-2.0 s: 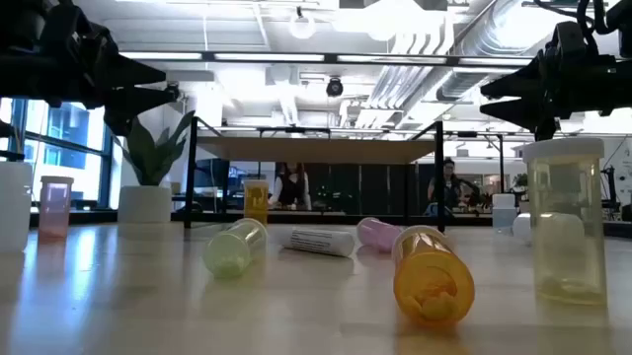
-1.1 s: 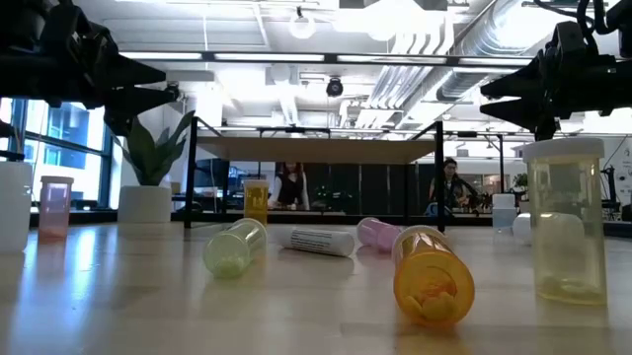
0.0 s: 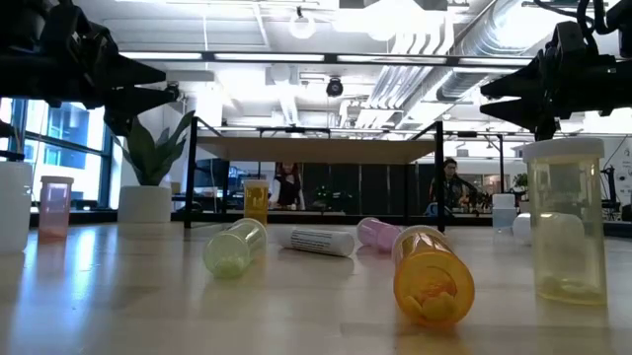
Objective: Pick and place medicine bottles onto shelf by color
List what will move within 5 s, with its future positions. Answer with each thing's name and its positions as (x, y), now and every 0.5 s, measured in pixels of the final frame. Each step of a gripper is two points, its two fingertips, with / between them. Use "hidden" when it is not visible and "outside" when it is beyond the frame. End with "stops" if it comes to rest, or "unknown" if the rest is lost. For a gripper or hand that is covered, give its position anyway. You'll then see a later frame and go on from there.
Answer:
small amber pill bottle: (256, 205) (256, 205) (256, 205) (256, 205) (256, 205) (256, 205) (256, 205) (256, 205) (256, 205) (257, 198) (265, 160)
robot's left gripper: (174, 98)/(167, 81) (174, 98)/(167, 80) (175, 83)/(169, 57) (167, 25)/outside outside (235, 31)/(227, 4) (249, 92)/(243, 77) (264, 155)/(261, 147) (265, 194)/(263, 190) (268, 201)/(269, 198) (269, 200)/(269, 197)

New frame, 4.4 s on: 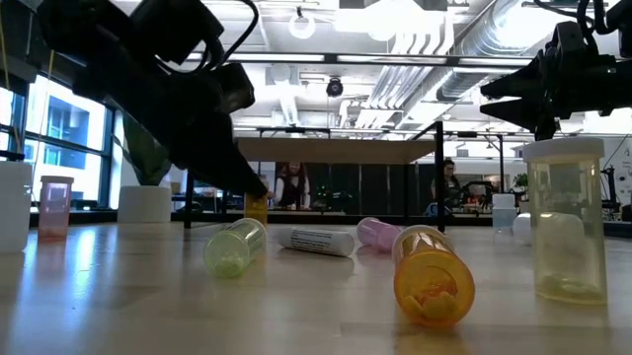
small amber pill bottle: (256, 205) (263, 168) (271, 130) (260, 88) (249, 87) (249, 118) (249, 132) stops
robot's left gripper: (267, 203)/(267, 199) (269, 200)/(269, 198) (283, 145)/(285, 136) (262, 74)/(266, 66) (242, 73)/(248, 70) (253, 117)/(260, 116) (251, 125)/(258, 124) (247, 129)/(254, 128) (245, 130)/(255, 128) (249, 117)/(264, 113) (280, 74)/(291, 62)

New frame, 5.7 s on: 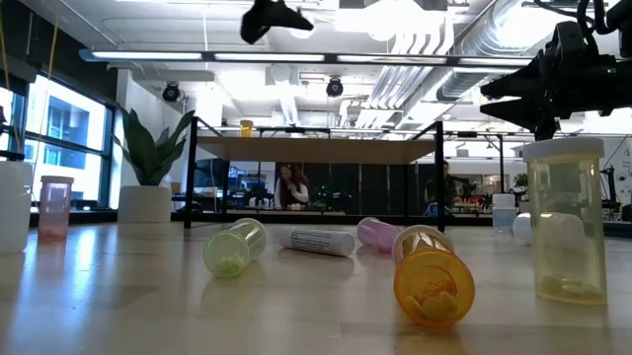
robot's left gripper: (313, 28)/(323, 1) (267, 33)/(282, 5) (223, 27)/outside outside outside outside stops
robot's right gripper: (479, 94)/(478, 111) (479, 88)/(478, 106) (494, 18)/(490, 40) (504, 15)/(502, 39) (527, 26)/(535, 49) (584, 50)/(603, 70) outside outside outside outside outside

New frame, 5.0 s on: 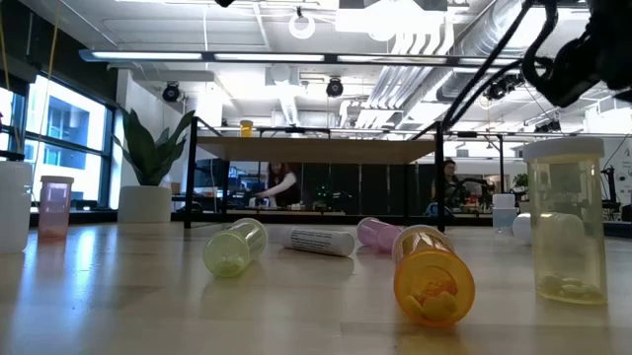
blue Tums bottle: hidden hidden (620, 135) (513, 85) (428, 68) (402, 74) (397, 97) (390, 120) (384, 122) stops
robot's left gripper: outside outside (261, 6)/outside (263, 27)/(260, 5) (262, 42)/(264, 22) (264, 45)/(268, 26) (263, 45)/(269, 26) (263, 46)/(268, 26) (263, 45)/(268, 25) (264, 41)/(268, 19) (264, 41)/(268, 20)
robot's right gripper: outside outside outside (508, 65)/(526, 75) (422, 63)/(433, 70) (398, 61)/(408, 65) (398, 94)/(405, 97) (391, 115)/(397, 118) (387, 115)/(393, 118) (382, 115)/(389, 119) (381, 115)/(390, 120)

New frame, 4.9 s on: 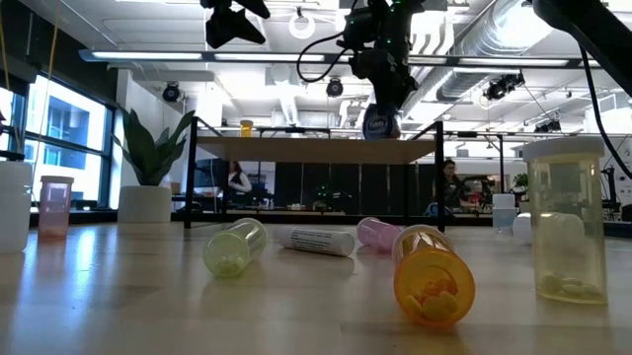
salmon pink pill bottle: (54, 207) (54, 207) (54, 207) (54, 207) (54, 207) (54, 207) (54, 207) (54, 207) (59, 194) (154, 98) (218, 54)
robot's left gripper: (264, 41)/(268, 20) (250, 50)/(254, 28) (184, 38)/(179, 12) (111, 84)/(94, 65) (72, 136)/(47, 123) (64, 173)/(42, 167) (74, 193)/(56, 192) (73, 195)/(60, 195) (75, 184)/(65, 181) (163, 91)/(161, 82) (222, 41)/(226, 36)
robot's right gripper: (381, 115)/(390, 120) (373, 100)/(383, 105) (369, 81)/(380, 87) (370, 40)/(383, 50) (371, 15)/(383, 29) stops

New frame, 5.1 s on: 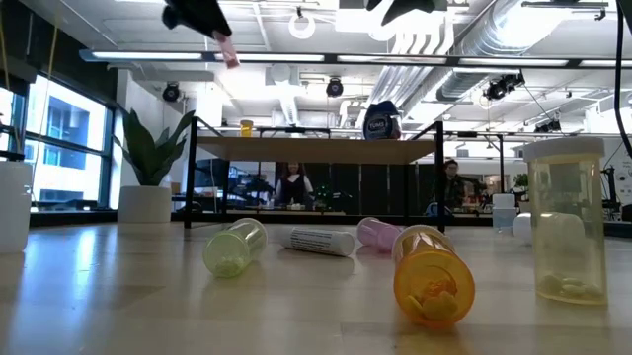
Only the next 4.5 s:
salmon pink pill bottle: (226, 48) (242, 108) (237, 121) stops
robot's left gripper: (226, 42)/(230, 38) (245, 103)/(249, 101) (236, 118)/(240, 116) (237, 118)/(243, 115) (238, 100)/(246, 95) (233, 50)/(240, 39) (219, 61)/(225, 42) (216, 66)/(221, 47) (216, 64)/(218, 42) (206, 49)/(207, 17)
robot's right gripper: (369, 12)/(381, 26) (369, 12)/(381, 26) (369, 12)/(381, 26) (369, 12)/(381, 26) (372, 9)/(384, 24) (389, 17)/(398, 29) (412, 36)/(422, 48) (437, 19)/(452, 44) outside/(462, 9) outside

